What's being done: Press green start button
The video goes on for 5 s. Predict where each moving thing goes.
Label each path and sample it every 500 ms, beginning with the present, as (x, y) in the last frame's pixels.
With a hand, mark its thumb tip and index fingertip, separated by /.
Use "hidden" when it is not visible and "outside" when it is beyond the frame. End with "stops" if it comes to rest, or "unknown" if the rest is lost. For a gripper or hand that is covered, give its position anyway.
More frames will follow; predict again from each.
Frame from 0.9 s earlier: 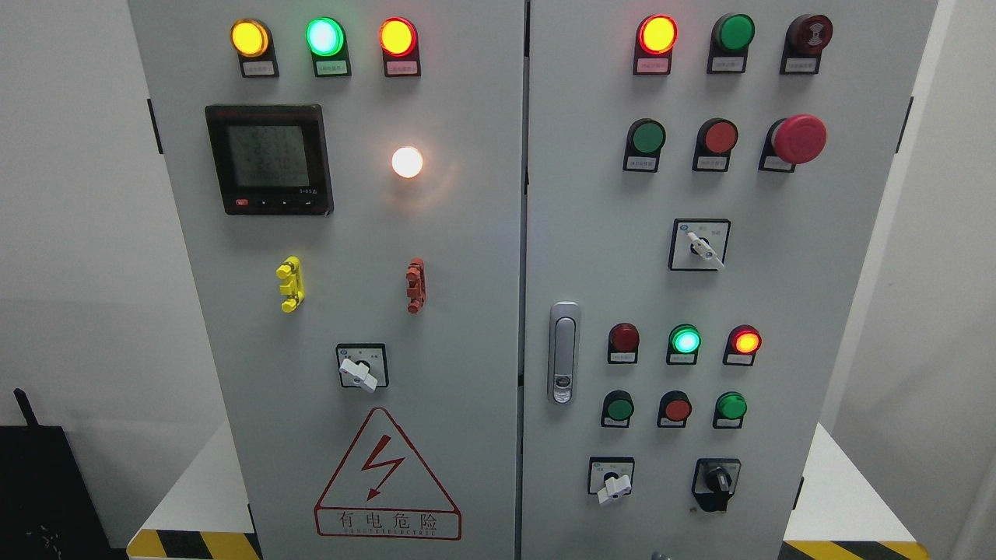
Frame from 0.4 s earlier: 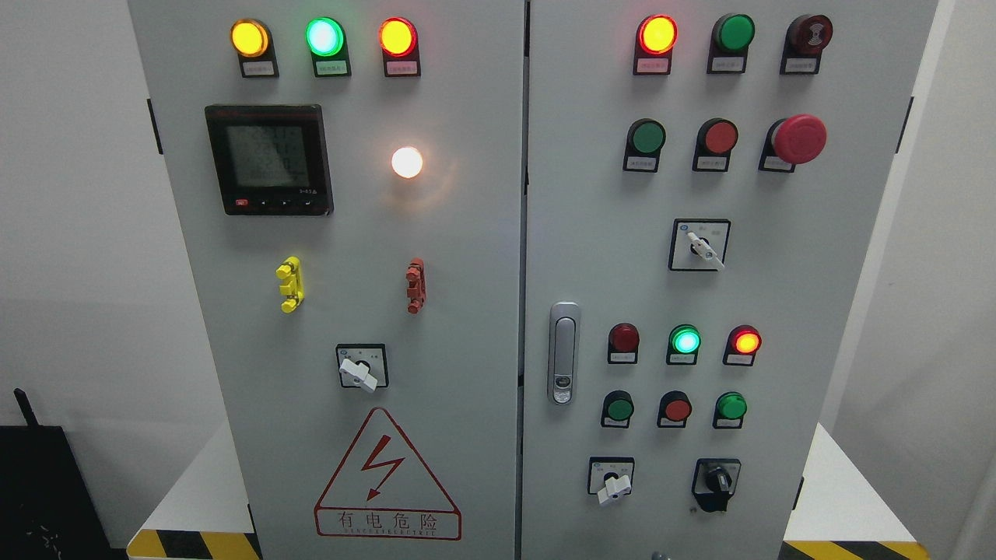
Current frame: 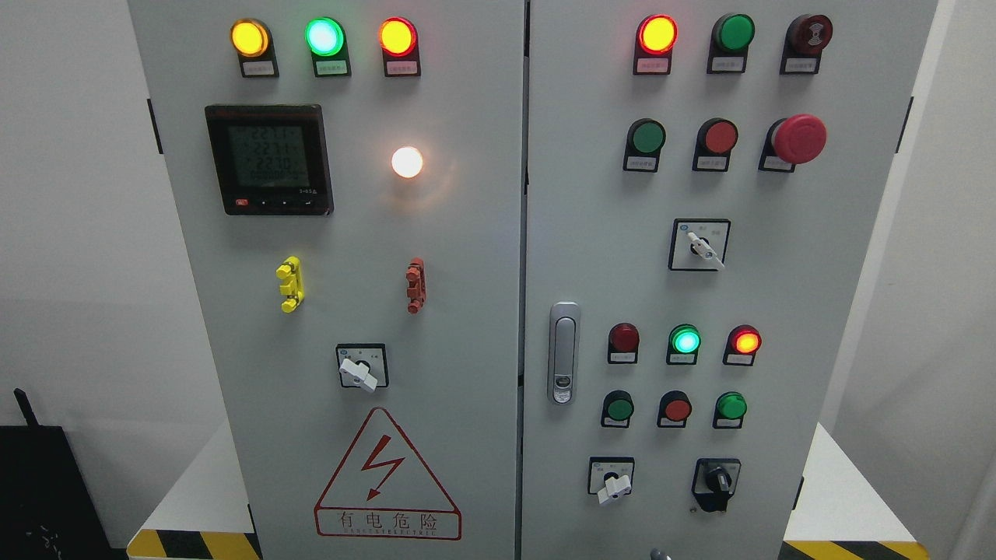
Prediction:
robot hand: (641, 558)/(655, 551) (641, 558)/(660, 527) (638, 558)/(668, 493) (624, 557)/(664, 475) (615, 551)/(657, 460) (616, 532)/(650, 445) (626, 515)/(658, 434) (624, 504)/(655, 425) (614, 499)/(642, 421) (604, 493)/(629, 417) (595, 490)/(619, 411)

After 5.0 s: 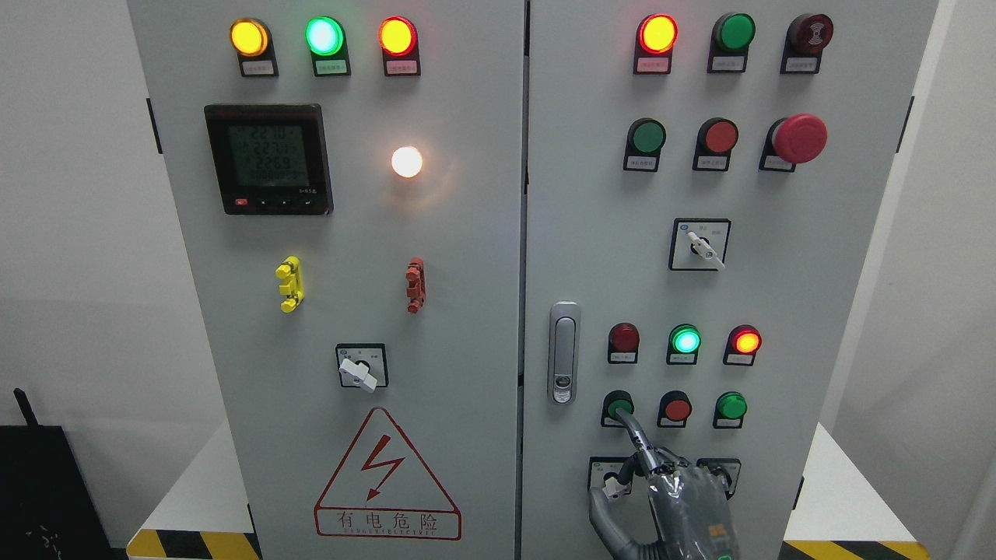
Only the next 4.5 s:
robot hand: (595, 490)/(619, 411) (591, 485)/(616, 409) (592, 484)/(616, 409) (602, 482)/(624, 413) (619, 492)/(644, 425) (630, 515)/(656, 445) (639, 538)/(666, 466) (646, 558)/(665, 487) (644, 558)/(661, 490) (638, 558)/(650, 493)

